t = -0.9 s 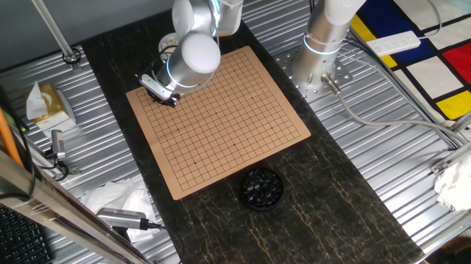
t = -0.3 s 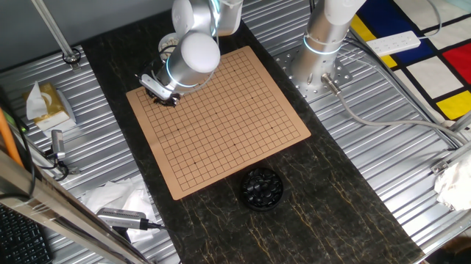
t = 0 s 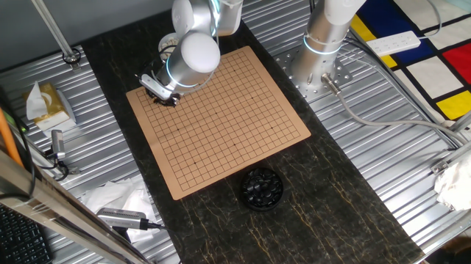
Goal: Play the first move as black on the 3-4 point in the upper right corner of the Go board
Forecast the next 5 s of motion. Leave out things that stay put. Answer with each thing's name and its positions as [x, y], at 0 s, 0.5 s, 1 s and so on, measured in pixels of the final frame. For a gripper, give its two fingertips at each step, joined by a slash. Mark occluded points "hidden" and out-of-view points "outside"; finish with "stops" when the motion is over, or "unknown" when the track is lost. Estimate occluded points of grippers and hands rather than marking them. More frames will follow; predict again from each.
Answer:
gripper: [157, 103]/[153, 100] [157, 103]/[153, 100] [157, 103]/[153, 100] [157, 104]/[152, 100] [157, 104]/[152, 101] [157, 104]/[153, 101] [163, 102]/[158, 99] [165, 101]/[164, 100] [170, 105]/[170, 105] [174, 110]/[174, 110] [174, 109]/[174, 109]

